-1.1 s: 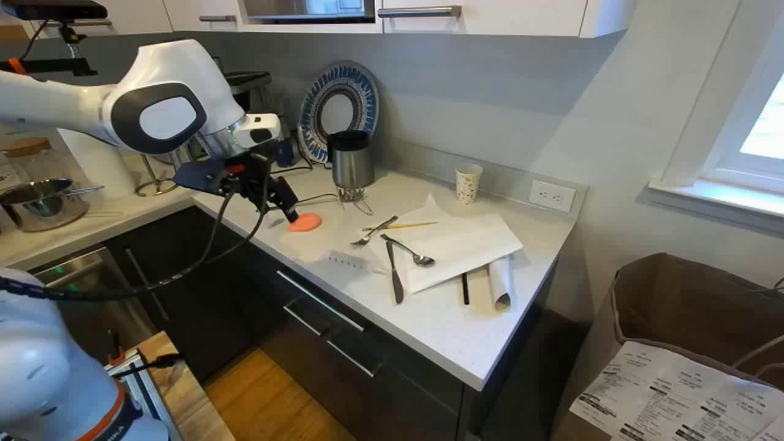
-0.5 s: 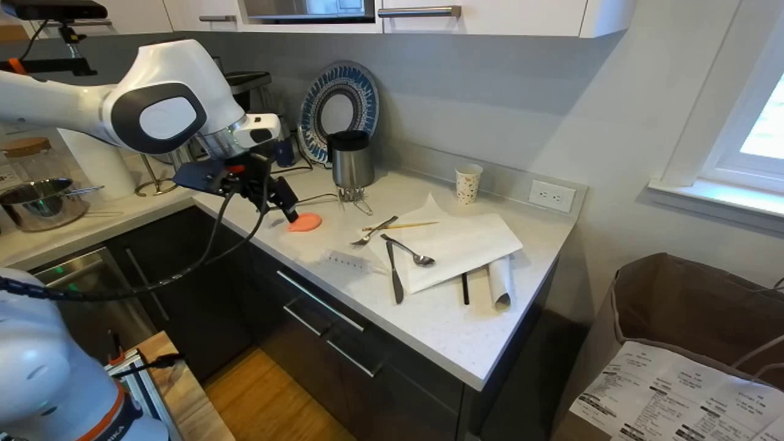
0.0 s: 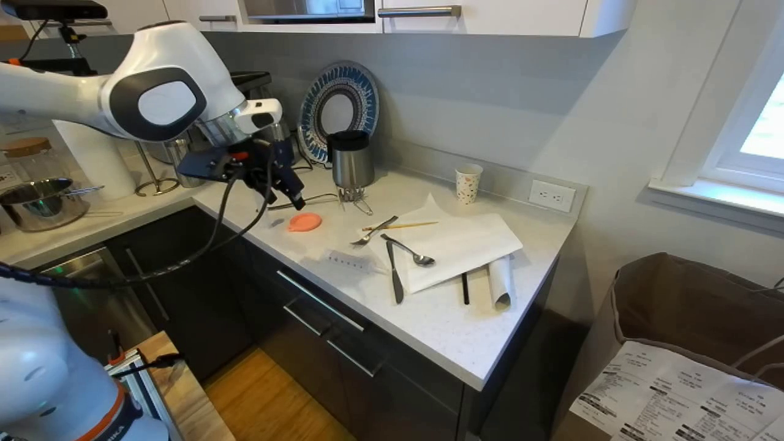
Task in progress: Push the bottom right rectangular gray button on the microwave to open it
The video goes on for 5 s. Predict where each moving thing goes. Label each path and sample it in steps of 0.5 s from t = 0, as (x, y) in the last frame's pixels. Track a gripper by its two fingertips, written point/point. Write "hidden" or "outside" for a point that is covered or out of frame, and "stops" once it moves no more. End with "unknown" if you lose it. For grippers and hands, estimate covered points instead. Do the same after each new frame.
gripper: (302, 209)/(275, 204) (324, 154)/(298, 157) (333, 118)/(306, 126) (333, 119)/(306, 126) (334, 115)/(307, 123) (341, 53)/(315, 66) (329, 16)/(318, 18) (326, 3)/(322, 4) outside outside outside

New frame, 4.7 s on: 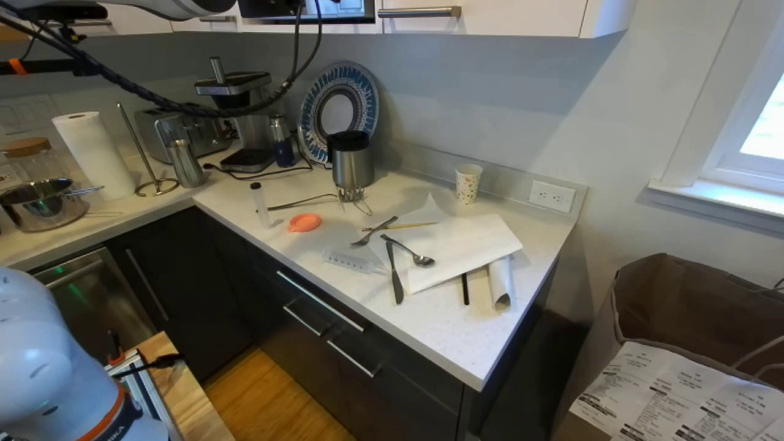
microwave door: (292, 6) (292, 6) (292, 6) (292, 6) (292, 6) (292, 6) (292, 6) (292, 6) (285, 6) (254, 7) (239, 8)
gripper: outside (346, 0)/(346, 0) (351, 1)/(350, 1) (352, 1)/(352, 1) (355, 1)/(354, 1) (356, 1)/(355, 1) (346, 3)/(346, 3) outside outside outside outside

